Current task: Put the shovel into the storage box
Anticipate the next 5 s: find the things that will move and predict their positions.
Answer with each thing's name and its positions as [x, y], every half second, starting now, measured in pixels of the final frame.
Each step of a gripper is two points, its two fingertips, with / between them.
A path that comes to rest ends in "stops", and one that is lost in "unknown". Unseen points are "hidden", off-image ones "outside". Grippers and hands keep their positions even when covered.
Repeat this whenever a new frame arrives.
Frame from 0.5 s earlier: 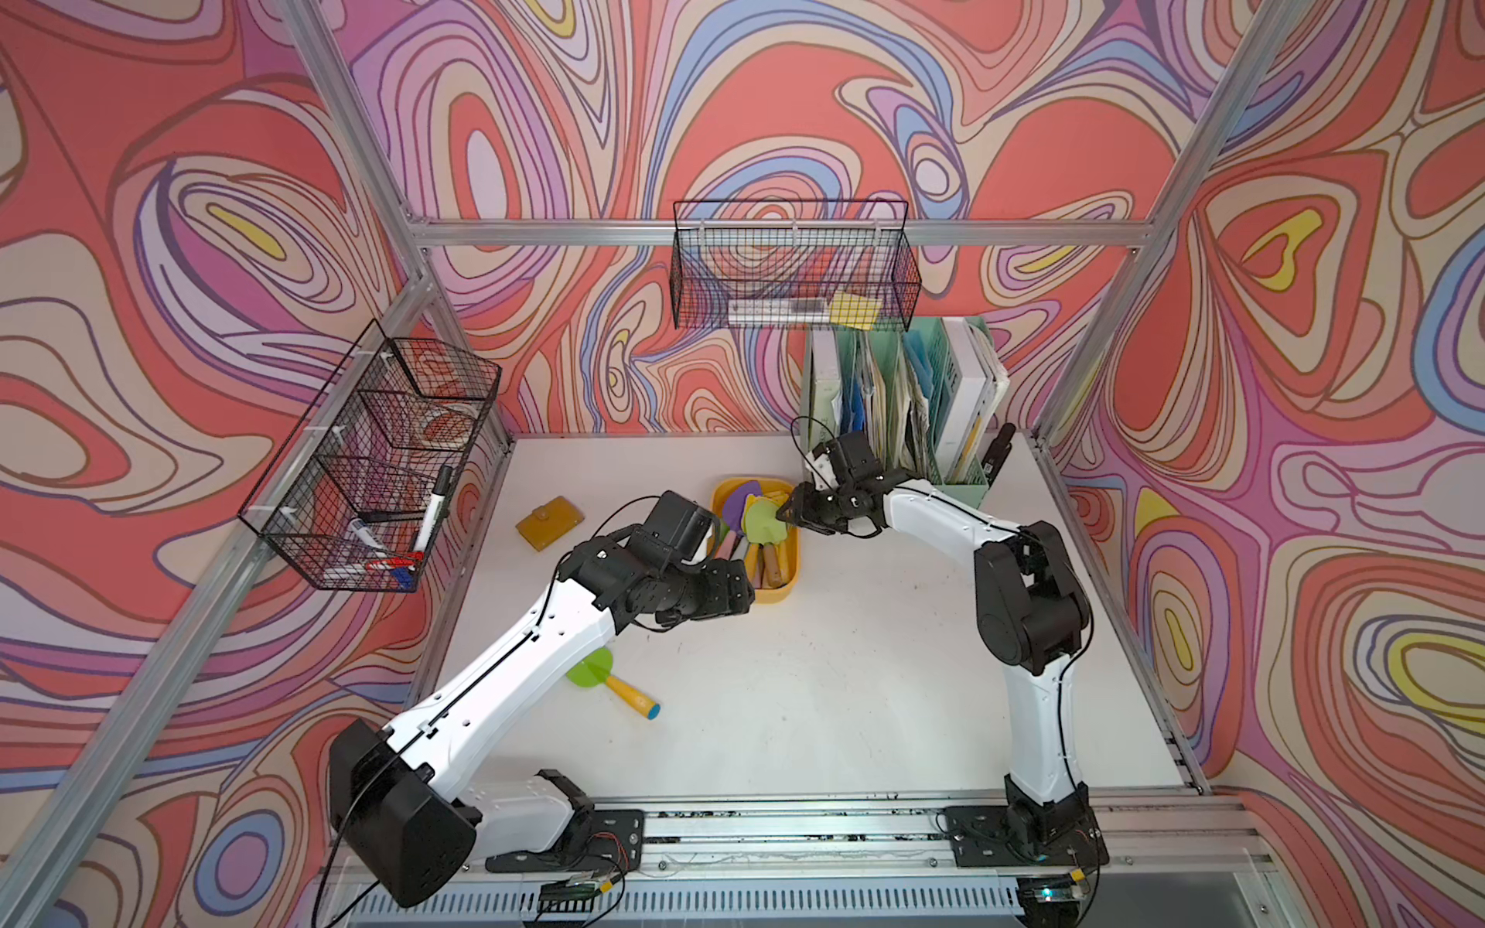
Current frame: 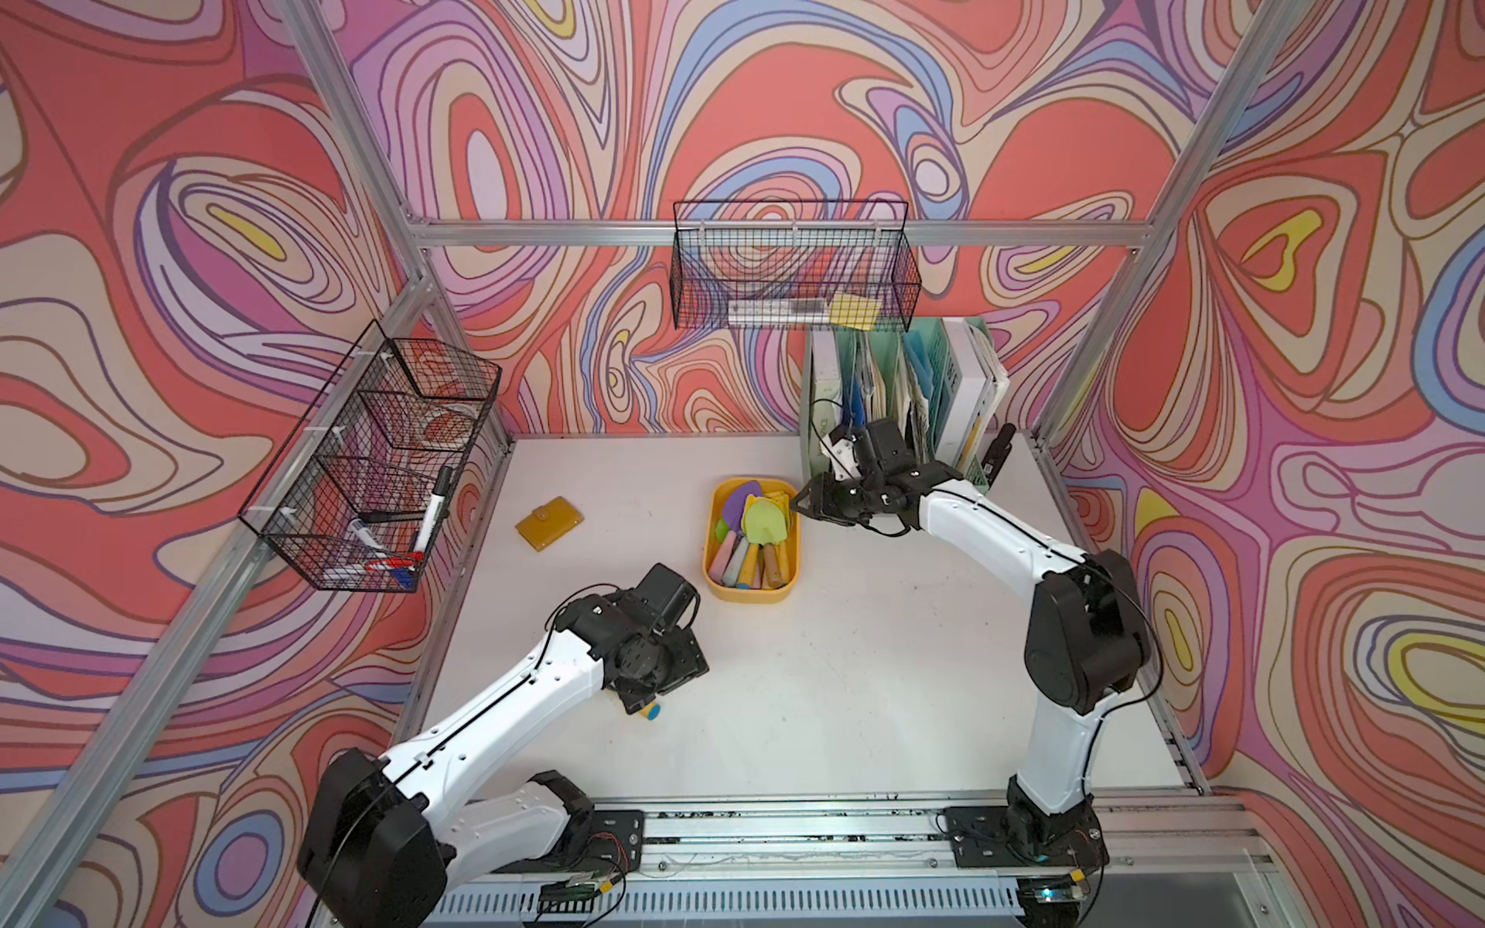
green shovel with orange handle: [610, 682] [610, 682] [610, 682] [610, 682] [612, 669] [631, 609] [681, 574] [712, 555] [728, 546] stops
robot's left gripper: [653, 692]/[697, 666] [613, 730]/[645, 688] [621, 727]/[650, 686] [627, 720]/[649, 688] [634, 713]/[642, 703] [646, 651]/[660, 639] [693, 627]/[708, 621] [718, 606]/[732, 602] [726, 594]/[741, 590] [732, 596]/[747, 593] [714, 597]/[763, 588]
robot's right gripper: [793, 505]/[810, 509] [795, 532]/[811, 535] [792, 533]/[807, 536] [790, 535]/[804, 538] [790, 538]/[805, 541] [788, 535]/[803, 539] [769, 511]/[783, 517] [738, 505]/[752, 511] stops

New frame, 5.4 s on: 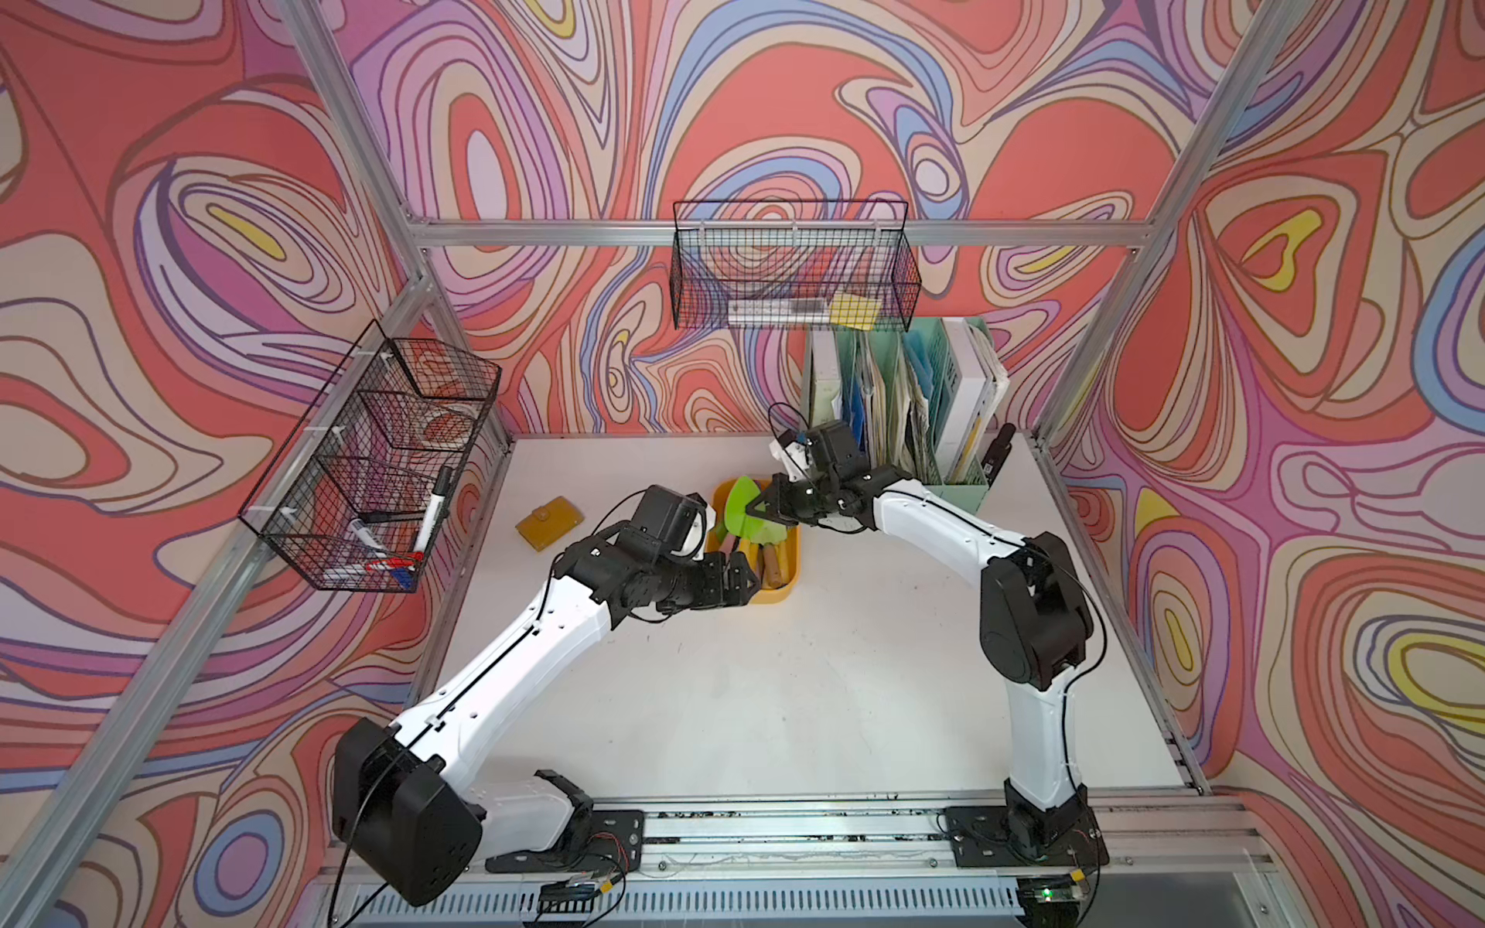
robot's left gripper: [708, 593]/[757, 586] [711, 589]/[760, 582] [711, 589]/[761, 582] [711, 589]/[760, 582] [711, 589]/[761, 583] [712, 590]/[761, 583] [712, 589]/[761, 582] [668, 530]/[723, 517] [560, 528]/[622, 514] [555, 596]/[613, 589] [562, 557]/[619, 551]
robot's right gripper: [748, 510]/[749, 510] [754, 504]/[755, 504] [757, 510]/[759, 511] [759, 508]/[761, 509] [760, 508]/[764, 509] [758, 509]/[770, 513] [770, 505]/[785, 508] [803, 497]/[820, 498] [913, 537]/[934, 536] [949, 577]/[954, 577] [953, 572]/[995, 575]

